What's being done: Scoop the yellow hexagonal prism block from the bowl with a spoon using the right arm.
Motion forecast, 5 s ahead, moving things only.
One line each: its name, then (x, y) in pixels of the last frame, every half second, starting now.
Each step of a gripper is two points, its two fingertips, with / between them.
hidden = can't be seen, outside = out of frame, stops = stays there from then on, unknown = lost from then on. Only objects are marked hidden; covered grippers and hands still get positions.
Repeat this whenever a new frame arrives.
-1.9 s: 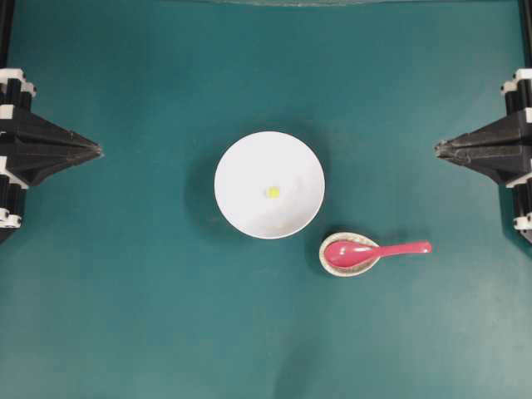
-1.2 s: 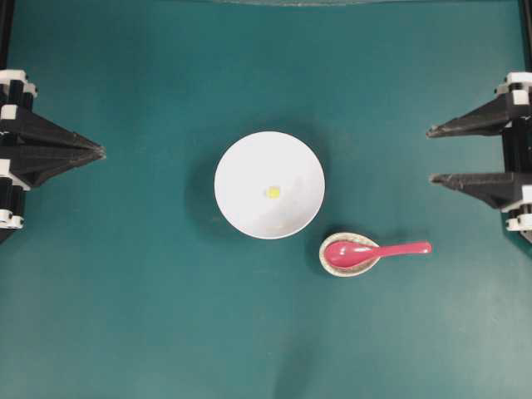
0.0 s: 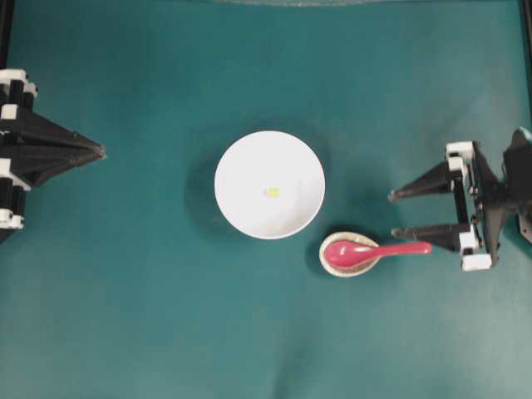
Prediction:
red ceramic spoon: (372, 252) (372, 252) (372, 252) (372, 252) (371, 252) (369, 251) (367, 250) (355, 233) (341, 207) (338, 182) (336, 180)
robot's right gripper: (404, 242)/(397, 189) (397, 274)/(388, 224) (396, 274)/(389, 226) (394, 270)/(388, 228) (393, 273)/(387, 231) (392, 266)/(388, 238) (392, 267)/(387, 237) (378, 253)/(374, 221) (363, 217)/(362, 185) (366, 194)/(366, 162) (361, 190)/(361, 159)

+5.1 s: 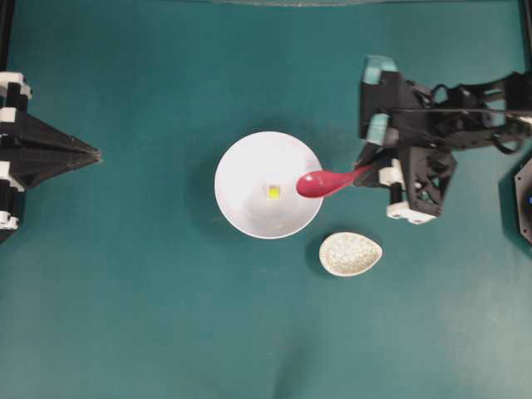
red ceramic spoon: (333, 180) (318, 179) (310, 180) (311, 182) (309, 185) (302, 185) (291, 180) (286, 180) (273, 175) (259, 166) (261, 149)
yellow hexagonal block: (274, 192) (274, 192) (274, 192) (274, 192) (273, 192) (269, 191) (255, 189) (255, 194) (261, 197) stops
robot's right gripper: (358, 190)/(358, 159) (337, 189)/(337, 159) (331, 188)/(334, 159) (332, 191)/(334, 163) (328, 193)/(330, 165) (322, 194)/(325, 166) (305, 190)/(309, 162) (298, 192)/(301, 164) (290, 185)/(292, 156) (271, 173)/(274, 143) (282, 159)/(284, 127)

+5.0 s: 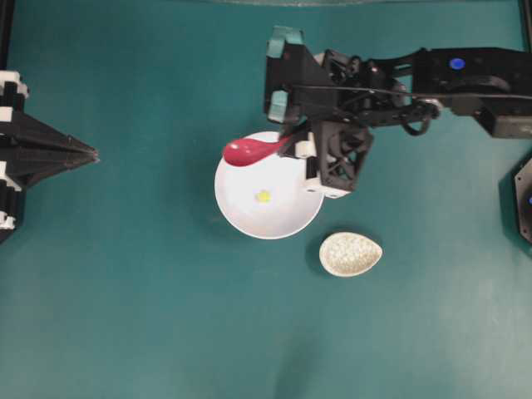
red ceramic spoon: (261, 149) (299, 153) (328, 154) (335, 161) (331, 168) (325, 179) (318, 189) (313, 192) (302, 191) (284, 190) (266, 185)
yellow hexagonal block: (263, 196) (263, 196) (263, 196) (263, 196) (263, 196) (263, 196) (263, 196) (263, 196) (260, 194) (250, 187) (255, 186)
robot's right gripper: (282, 159)/(284, 127) (322, 165)/(324, 132) (356, 166)/(359, 133) (357, 171)/(362, 140) (352, 181)/(357, 152) (339, 189)/(345, 160) (336, 199)/(342, 171) (330, 203)/(336, 175) (317, 203)/(322, 176) (299, 202)/(305, 175) (276, 195)/(282, 168)

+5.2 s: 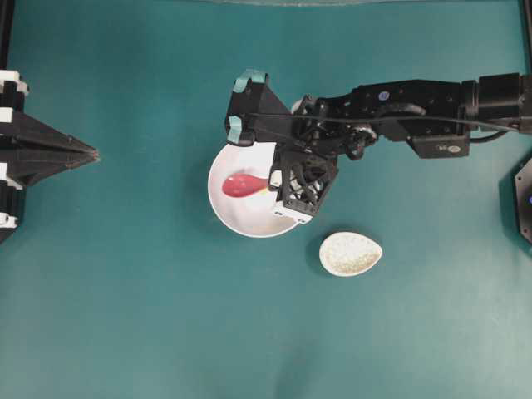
red ceramic spoon: (258, 183) (251, 179) (252, 177) (256, 174) (267, 171) (277, 169) (288, 166) (327, 170) (332, 173) (324, 178) (320, 183)
robot's right gripper: (268, 192)/(274, 165) (261, 189)/(267, 161) (261, 184)/(266, 156) (267, 181)/(272, 152) (269, 172)/(274, 142) (270, 171)/(275, 140) (307, 176)/(312, 145) (350, 176)/(354, 145) (356, 186)/(362, 157) (344, 190)/(350, 161) (337, 194)/(343, 165)

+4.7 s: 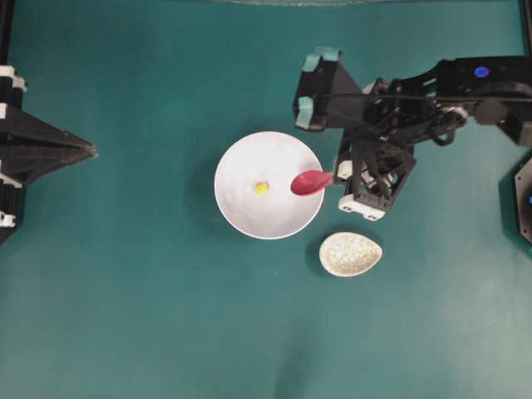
red ceramic spoon: (322, 180) (319, 184) (310, 185) (300, 186) (285, 186) (271, 183) (262, 183) (256, 182) (252, 181) (250, 181) (256, 181)
yellow hexagonal block: (261, 188) (261, 188) (261, 188) (261, 188) (255, 186) (238, 180) (228, 177) (220, 174) (226, 178) (226, 177) (231, 178)
white round bowl: (269, 185) (269, 185) (269, 185) (269, 185) (269, 185) (268, 184) (264, 183) (261, 181) (259, 181) (258, 180) (263, 183)
robot's right gripper: (339, 191)/(345, 162) (336, 196)/(342, 168) (322, 198)/(328, 171) (310, 198)/(316, 170) (294, 195)/(300, 168) (279, 190)/(285, 163) (275, 194)/(281, 167) (271, 194)/(277, 167) (268, 194)/(274, 167) (266, 193)/(272, 166) (272, 195)/(278, 168)

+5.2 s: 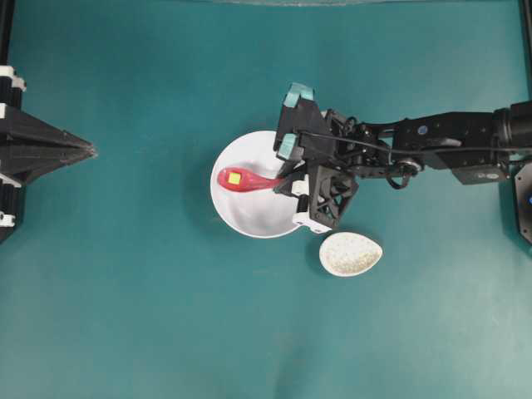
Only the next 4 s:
red ceramic spoon: (259, 181) (272, 181) (282, 180) (288, 175) (293, 167) (295, 161) (291, 157) (290, 153) (296, 149)
yellow hexagonal block: (234, 178) (245, 179) (255, 178) (260, 173) (262, 166) (263, 159) (259, 155) (256, 151) (259, 147)
robot's right gripper: (276, 195)/(282, 168) (287, 194)/(292, 167) (298, 193)/(303, 166) (308, 189)/(313, 160) (319, 181)/(322, 150) (318, 178)/(321, 145) (313, 173)/(315, 139) (313, 168)/(315, 134) (319, 167)/(321, 132)

